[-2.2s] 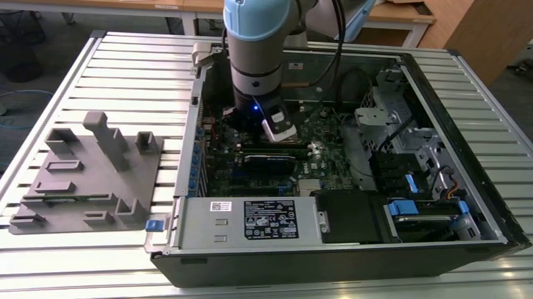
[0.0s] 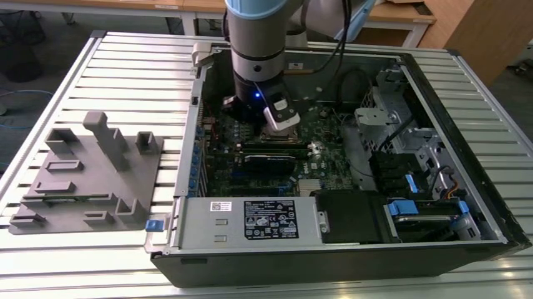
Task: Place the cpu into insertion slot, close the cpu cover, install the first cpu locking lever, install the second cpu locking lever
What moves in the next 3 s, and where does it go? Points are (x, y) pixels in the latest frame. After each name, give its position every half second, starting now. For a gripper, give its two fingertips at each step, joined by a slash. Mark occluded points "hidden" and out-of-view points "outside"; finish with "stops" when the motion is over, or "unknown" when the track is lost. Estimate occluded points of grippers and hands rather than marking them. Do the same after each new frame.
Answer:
gripper: (259, 138)/(259, 138) (265, 138)/(265, 138) (273, 138)/(273, 138) (279, 137)/(279, 137) (281, 133)/(281, 133) (281, 129)/(281, 129) (281, 128)/(281, 128)

